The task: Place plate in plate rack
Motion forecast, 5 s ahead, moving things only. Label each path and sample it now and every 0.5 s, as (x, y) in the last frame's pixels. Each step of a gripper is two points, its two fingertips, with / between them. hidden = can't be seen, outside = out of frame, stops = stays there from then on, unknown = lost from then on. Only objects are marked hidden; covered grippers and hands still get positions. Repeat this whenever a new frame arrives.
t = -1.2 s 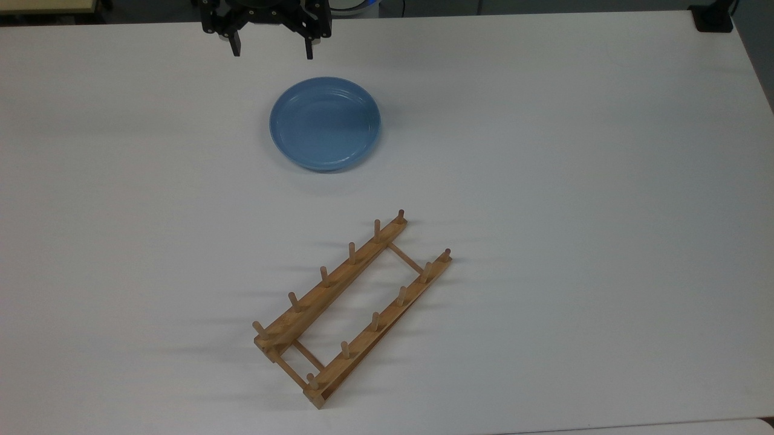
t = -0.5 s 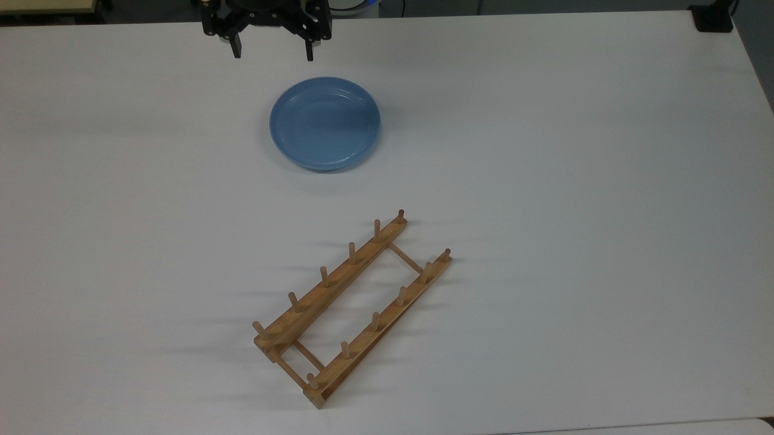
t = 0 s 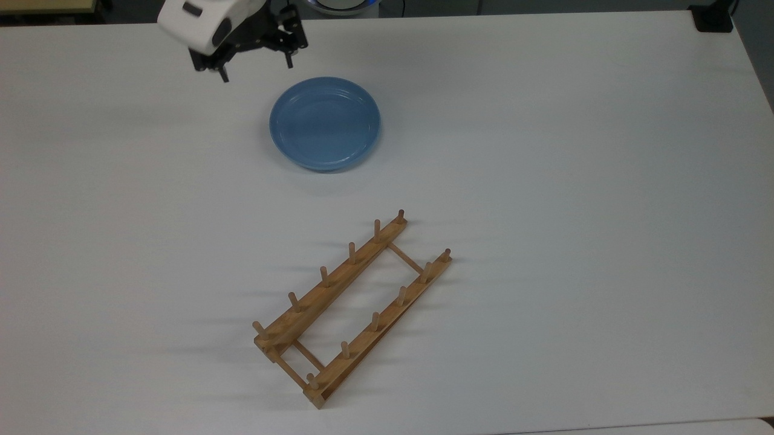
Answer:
blue plate: (325, 124) (325, 124) (324, 125) (321, 131) (307, 141) (293, 174) (301, 223) (320, 253) (341, 272) (359, 276) (362, 275)
gripper: (228, 77)/(286, 65) (235, 126)/(276, 114) (258, 143)/(277, 136) (269, 144)/(272, 143) (244, 143)/(246, 142) (209, 144)/(212, 144) (215, 192)/(219, 193) (257, 207)/(261, 208) (273, 223)/(277, 224) (291, 229)/(304, 233) (263, 202)/(330, 228)

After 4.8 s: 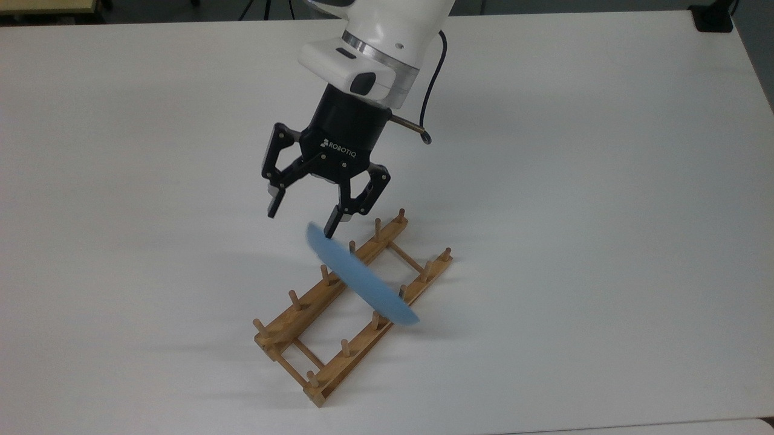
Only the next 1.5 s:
gripper: (272, 216)/(321, 235) (264, 175)/(336, 203) (268, 109)/(338, 122) (217, 33)/(284, 36)

